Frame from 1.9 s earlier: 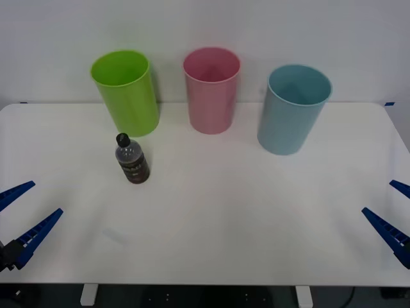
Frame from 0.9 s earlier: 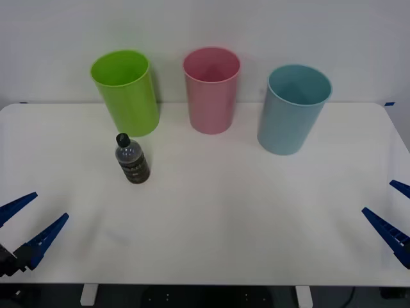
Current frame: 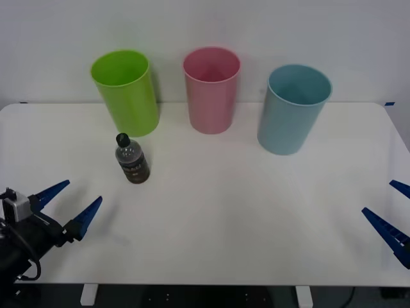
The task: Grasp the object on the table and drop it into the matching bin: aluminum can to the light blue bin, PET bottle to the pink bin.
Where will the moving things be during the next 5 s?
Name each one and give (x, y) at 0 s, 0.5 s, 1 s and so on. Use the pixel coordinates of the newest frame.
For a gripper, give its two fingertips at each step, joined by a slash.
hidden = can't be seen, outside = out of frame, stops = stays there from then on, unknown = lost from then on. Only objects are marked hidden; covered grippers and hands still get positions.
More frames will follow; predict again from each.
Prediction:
PET bottle with black cap and dark label: (133, 160) (133, 160) (133, 160) (133, 160) (132, 160) (130, 159) (129, 158) (129, 148) (127, 128) (133, 93) (150, 57)
robot's left gripper: (97, 197)/(67, 183) (114, 185)/(85, 172) (126, 176)/(98, 166) (136, 169)/(107, 160) (148, 162)/(121, 154) (147, 160)/(127, 154) (138, 157)/(132, 155) (139, 147)/(133, 145) (138, 126)/(132, 124) (143, 95)/(137, 93) (158, 49)/(152, 49)

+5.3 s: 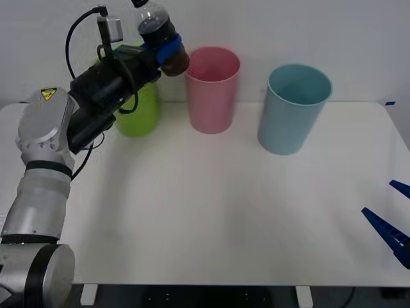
PET bottle with black cap and dark label: (161, 37) (190, 23) (210, 17) (215, 22) (214, 92) (210, 95) (207, 98) stops
robot's left gripper: (173, 36)/(167, 35) (200, 23)/(192, 22) (218, 16)/(210, 16) (223, 17)/(213, 16) (234, 16)/(198, 17) (213, 23)/(181, 25) (177, 38)/(148, 38) (143, 62)/(117, 56) (114, 97)/(90, 83) (89, 131)/(67, 110) (73, 160)/(51, 138)

